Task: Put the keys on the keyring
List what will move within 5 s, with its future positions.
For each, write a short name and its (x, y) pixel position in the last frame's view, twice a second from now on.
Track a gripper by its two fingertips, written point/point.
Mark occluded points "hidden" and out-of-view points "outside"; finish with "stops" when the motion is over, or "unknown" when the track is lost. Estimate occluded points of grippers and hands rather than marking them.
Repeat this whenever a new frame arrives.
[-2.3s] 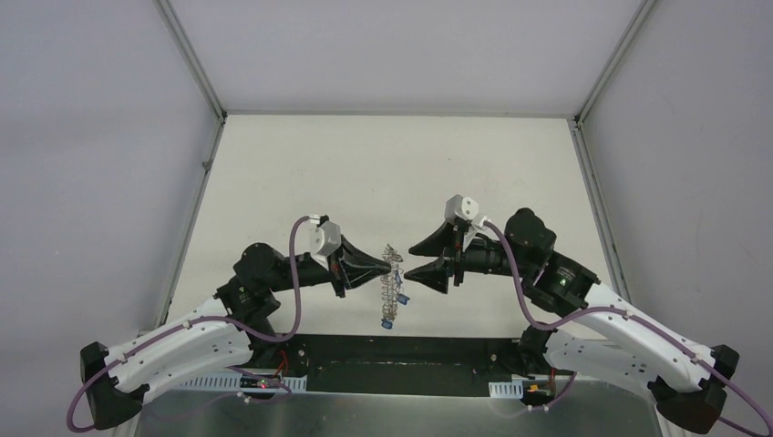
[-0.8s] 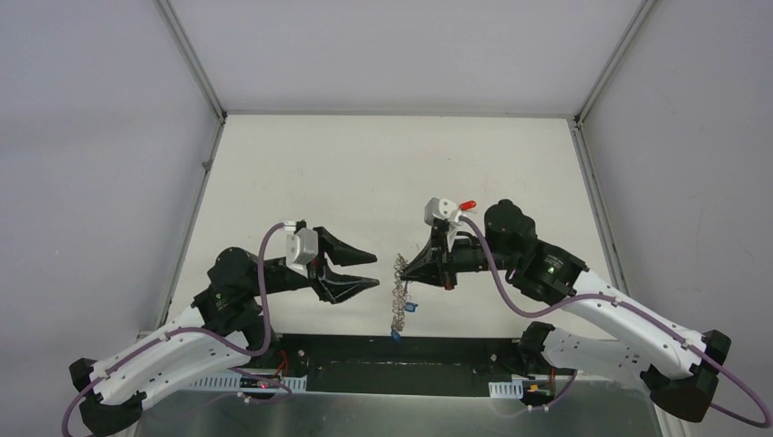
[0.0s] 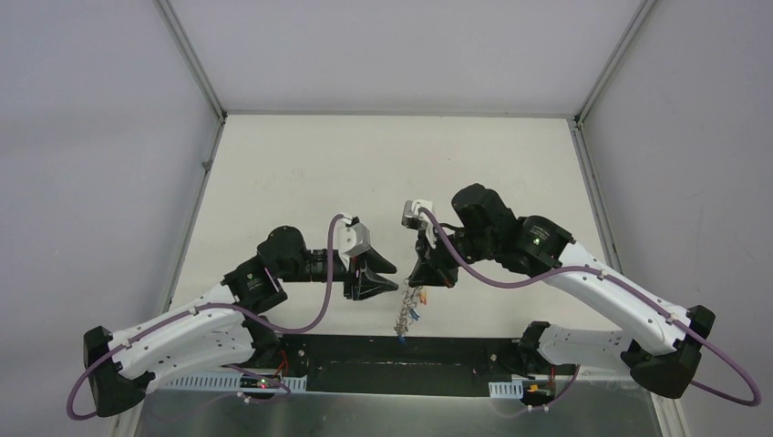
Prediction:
large metal keyring with tagged keys: (409, 302) (400, 302) (403, 297) (400, 295) (396, 293) (390, 290) (398, 294) (404, 299) (394, 303) (397, 305) (404, 305)
robot's left gripper: (397, 270)/(399, 283) (405, 276)/(406, 280) (407, 281)/(407, 281) (393, 278)/(393, 278) (388, 272)/(388, 272) (389, 271)/(389, 271) (384, 267)/(385, 278) (384, 266)/(386, 284) (397, 279)/(398, 289) (399, 284)/(399, 287) (402, 288)/(402, 288)
robot's right gripper: (409, 282)/(409, 282) (407, 281)/(407, 281) (407, 282)/(407, 280) (407, 284)/(410, 264) (397, 279)/(397, 269) (390, 278)/(390, 273) (392, 276)/(392, 276) (401, 282)/(401, 282) (399, 285)/(399, 285) stops

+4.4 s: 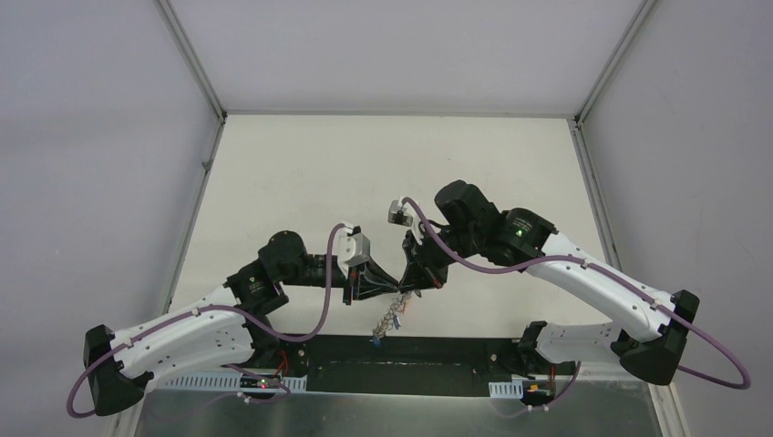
large metal keyring with tagged keys: (396, 305) (403, 305) (394, 298) (385, 295) stops
robot's left gripper: (399, 285)/(399, 287) (402, 288)/(402, 288) (391, 283)/(391, 283) (382, 275)/(382, 275) stops
robot's right gripper: (400, 288)/(400, 288) (400, 289)/(400, 289) (400, 281)/(410, 260) (388, 274)/(400, 259) (381, 272)/(394, 258) (385, 274)/(391, 266) (386, 274)/(390, 269) (386, 273)/(388, 270) (388, 275)/(388, 275) (392, 274)/(392, 274) (387, 281)/(390, 278)

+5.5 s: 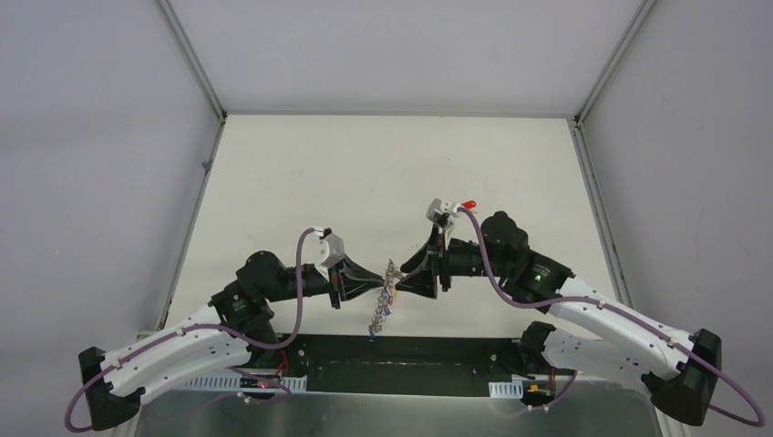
large metal keyring with tagged keys: (385, 297) (390, 303) (387, 299) (389, 304) (391, 308) (394, 308) stops
robot's left gripper: (383, 280)/(383, 280) (387, 284)/(387, 284) (387, 284)/(387, 284) (388, 285)/(388, 285) (385, 276)/(386, 288) (384, 274)/(386, 287) (395, 279)/(396, 286) (400, 282)/(401, 287) (398, 285)/(398, 289) stops
robot's right gripper: (395, 285)/(399, 271) (392, 281)/(392, 276) (390, 291)/(389, 279) (389, 286)/(389, 284) (392, 290)/(392, 290) (400, 284)/(400, 284) (404, 293)/(404, 293) (401, 293)/(401, 293) (403, 293)/(403, 293) (401, 294)/(401, 294) (400, 297)/(403, 279)

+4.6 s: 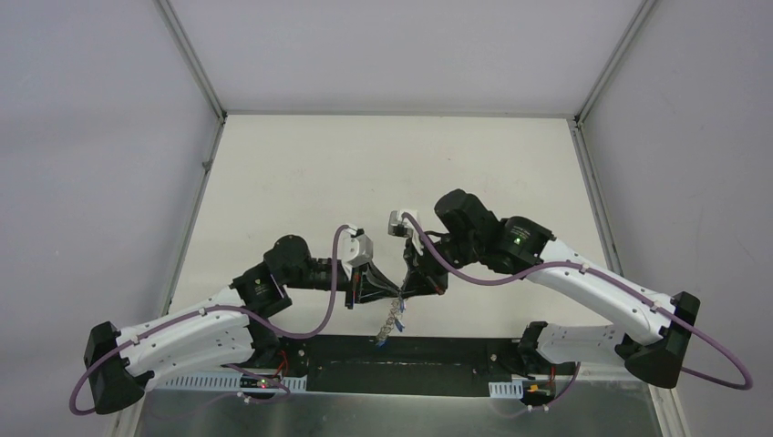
robot's left gripper: (400, 291)/(400, 292) (394, 290)/(394, 290) (389, 280)/(389, 280) (389, 277)/(389, 277) (383, 270)/(384, 283) (390, 277)/(391, 289) (396, 289)/(396, 293) (400, 293)/(400, 297) (402, 294)/(402, 295) (402, 293)/(402, 293) (395, 286)/(395, 286)
robot's right gripper: (401, 294)/(401, 294) (402, 294)/(405, 275) (399, 285)/(399, 273) (392, 279)/(392, 279) (394, 283)/(394, 283) (399, 288)/(399, 288) (400, 293)/(400, 293) (400, 293)/(400, 293) (400, 293)/(400, 293) (400, 293)/(400, 293) (404, 294)/(407, 276)

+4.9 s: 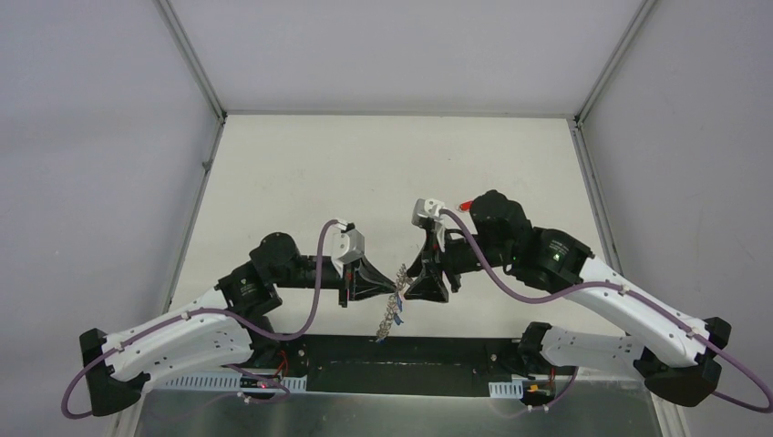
large metal keyring with tagged keys: (394, 302) (395, 302) (388, 298) (394, 274) (404, 243) (401, 241) (396, 249) (391, 257) stops
robot's left gripper: (396, 287)/(396, 287) (390, 283)/(390, 283) (387, 277)/(387, 277) (395, 259)/(395, 259) (402, 220)/(402, 220) (411, 214)/(411, 214) (398, 223)/(398, 223) (376, 228)/(388, 233) (358, 238)/(385, 237) (350, 250)/(377, 243) (331, 251)/(360, 245)
robot's right gripper: (403, 294)/(406, 276) (399, 287)/(400, 280) (394, 296)/(399, 278) (393, 270)/(408, 242) (417, 219)/(439, 209) (442, 219)/(467, 221) (444, 229)/(467, 234) (442, 237)/(463, 242) (441, 242)/(462, 249) (431, 248)/(453, 258) (415, 236)/(429, 243)

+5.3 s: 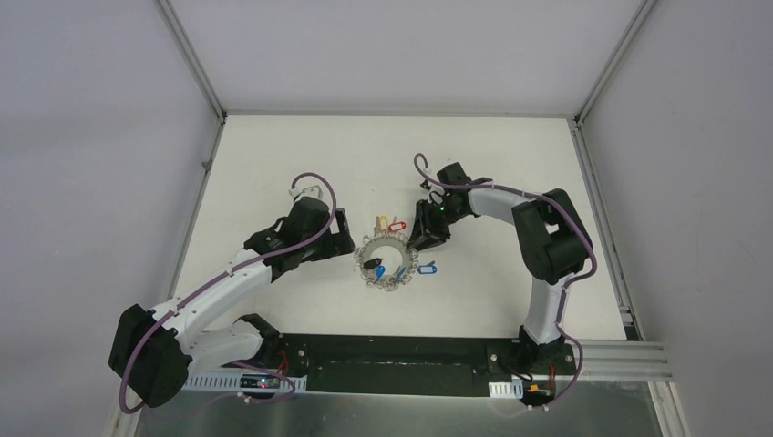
robot's right gripper: (408, 247)/(415, 249) (407, 267)/(415, 268) (400, 243)/(410, 243) (363, 234)/(368, 233) (365, 235)/(371, 233) (370, 233)/(376, 232) (372, 235)/(377, 234) (370, 234)/(374, 234) (371, 236)/(375, 236) stops

